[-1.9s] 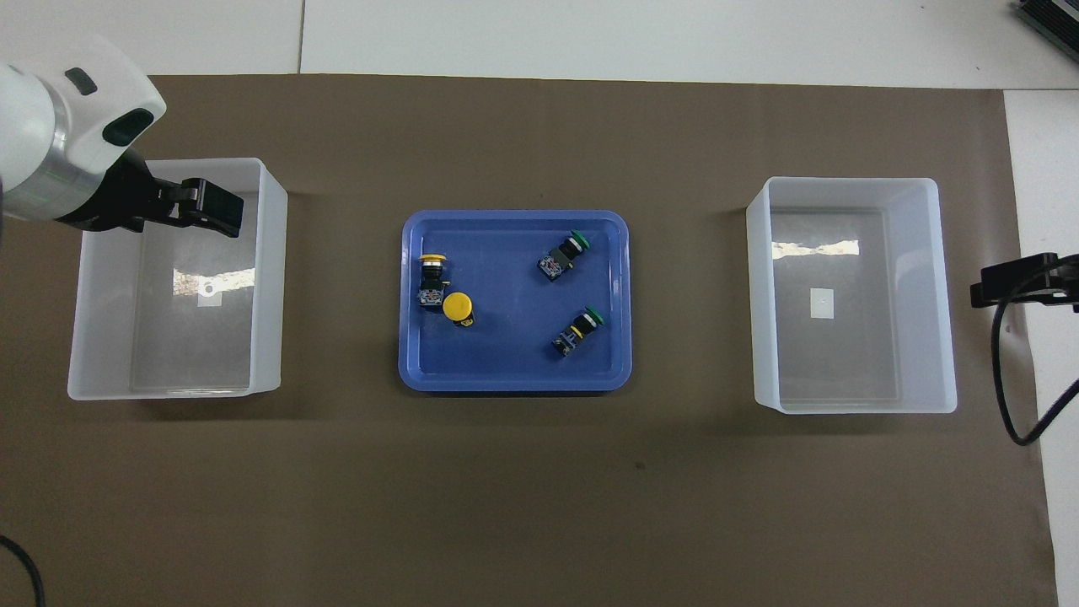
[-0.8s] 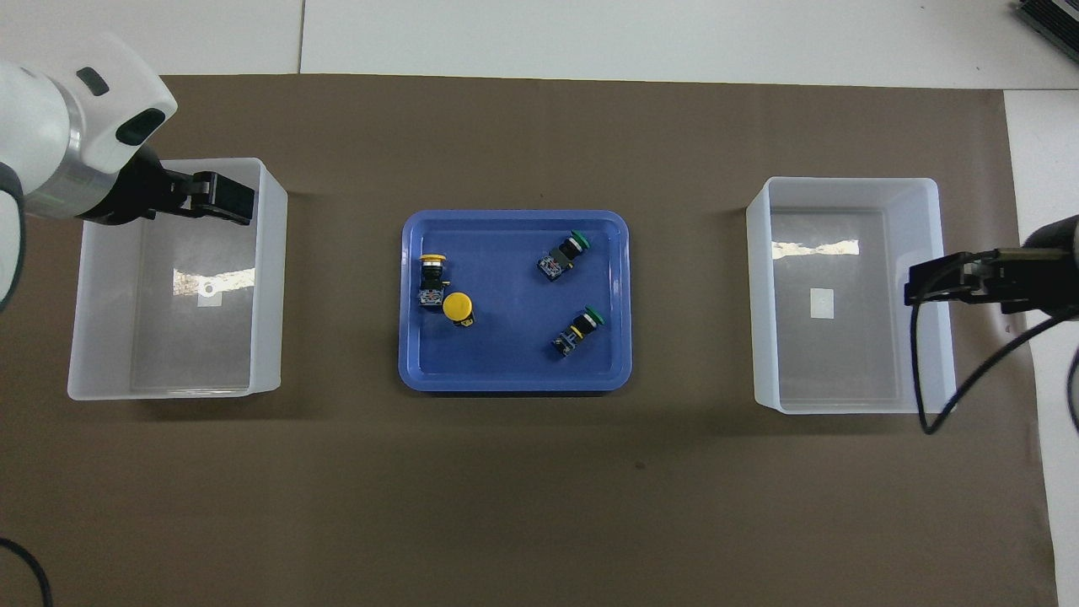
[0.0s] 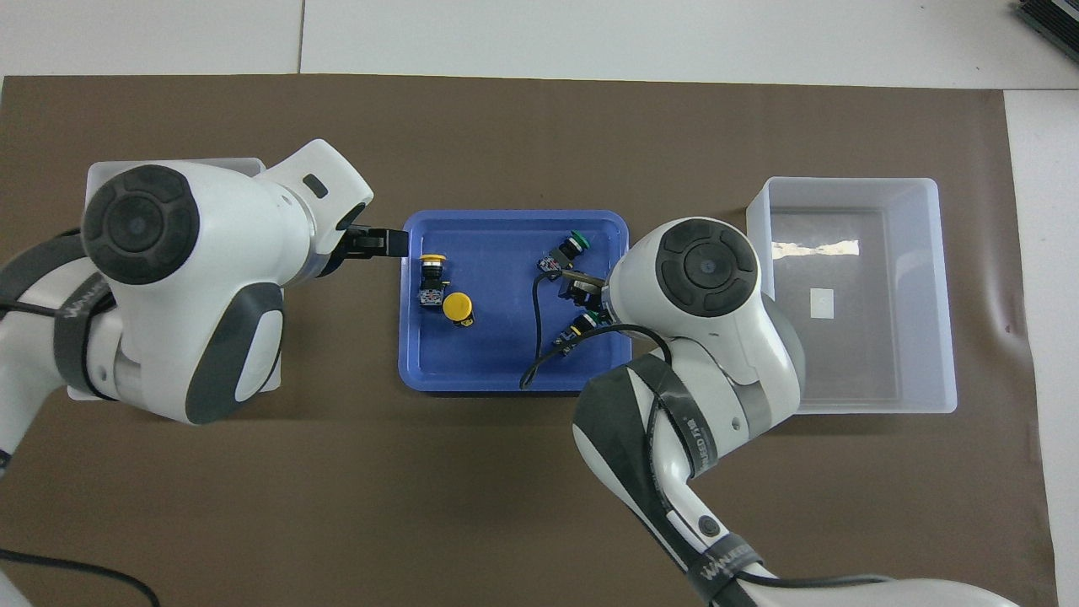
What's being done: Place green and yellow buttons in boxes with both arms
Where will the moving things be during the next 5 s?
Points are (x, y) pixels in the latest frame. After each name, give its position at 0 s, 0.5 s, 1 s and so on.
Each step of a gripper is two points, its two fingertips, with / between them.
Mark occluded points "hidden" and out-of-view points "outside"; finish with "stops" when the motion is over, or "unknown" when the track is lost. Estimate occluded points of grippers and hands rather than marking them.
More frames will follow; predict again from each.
yellow mushroom-head button: (459, 309) (459, 309) (459, 309) hidden (459, 309) (457, 298) (386, 247) (247, 214) (188, 219) (205, 236) (217, 238)
green button: (578, 330) (578, 330) (578, 330) (591, 319) (739, 290) (843, 264) (844, 260) (837, 264) hidden (838, 265) (838, 265)
robot's left gripper: (391, 240)/(319, 238) (451, 251)/(388, 254) (473, 276)/(413, 277) (485, 300)/(432, 301) (477, 301)/(445, 303) (473, 293)/(446, 294) (411, 230)/(382, 236) (253, 193)/(223, 197) (179, 204)/(150, 205) (214, 225)/(188, 226) (228, 227)/(195, 227)
robot's right gripper: (645, 321)/(582, 298) (609, 333)/(555, 307) (595, 333)/(564, 317) (595, 321)/(577, 311) (746, 280)/(723, 274) (876, 261)/(854, 262) (848, 247)/(829, 249) (861, 250)/(821, 252) (789, 229)/(726, 215) (654, 254)/(597, 229) (599, 270)/(547, 244)

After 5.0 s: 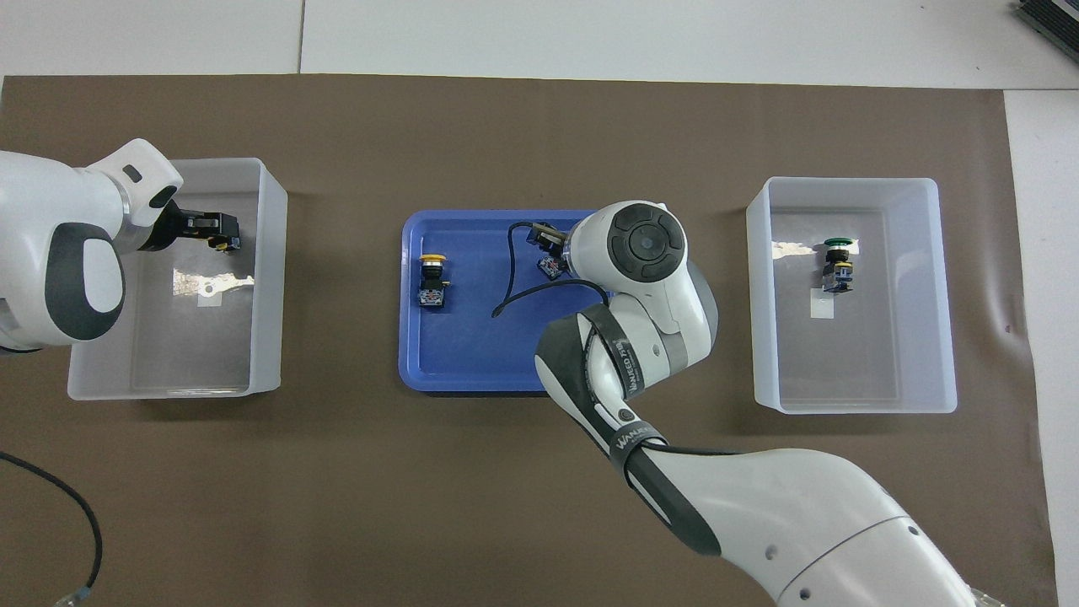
yellow button with black body: (432, 282) (432, 282) (432, 282) (432, 282) (432, 282) (434, 280) (441, 274) (408, 228) (252, 192) (160, 212) (172, 240)
green button: (563, 255) (564, 255) (595, 254) (689, 258) (819, 284) (833, 309) (807, 312) stops
robot's left gripper: (230, 227)/(194, 227) (222, 190)/(158, 189) (371, 181)/(307, 190) (438, 226)/(387, 231) (452, 253)/(410, 256) (457, 264)/(423, 265) (452, 257)/(433, 260) (422, 211)/(401, 215) (268, 171)/(246, 175) (145, 191)/(122, 191) (184, 230)/(163, 229)
robot's right gripper: (599, 269)/(547, 244) (580, 270)/(548, 255) (582, 264)/(559, 252) (719, 249)/(690, 243) (859, 284)/(832, 287) (847, 321)/(822, 322) (823, 319)/(797, 318) (867, 280)/(804, 278) (949, 265)/(872, 264) (1044, 300)/(951, 299) (1042, 306)/(950, 305)

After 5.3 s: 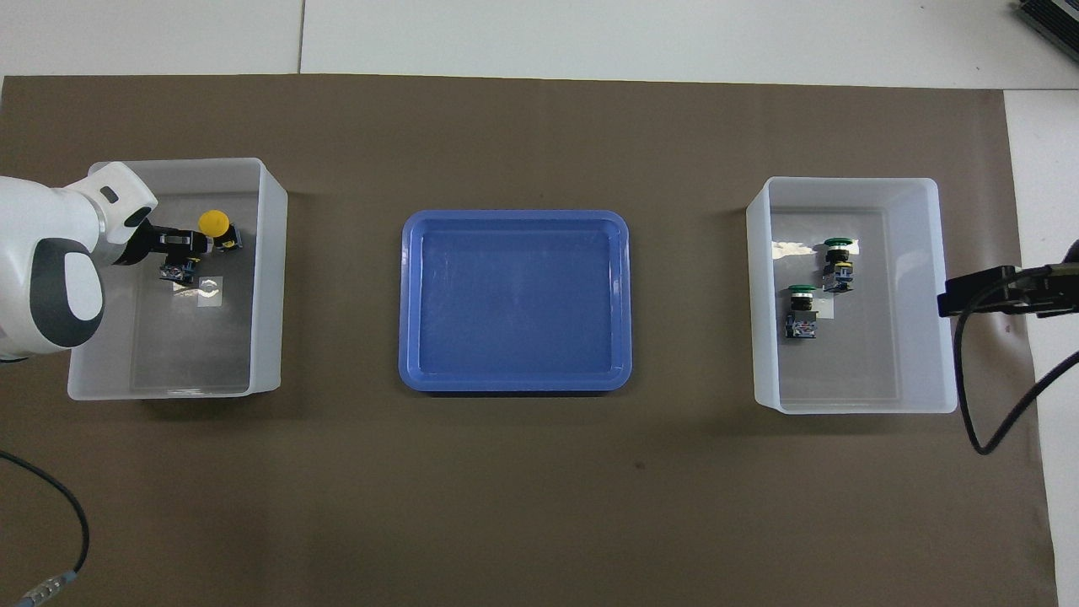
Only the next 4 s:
robot's left gripper: (198, 242)/(166, 241) (179, 213)/(117, 210) (209, 189)/(140, 183) (275, 212)/(196, 199) (232, 233)/(144, 220) (221, 233)/(134, 225) (230, 228)/(145, 221) (234, 227)/(149, 221) (245, 229)/(162, 222)

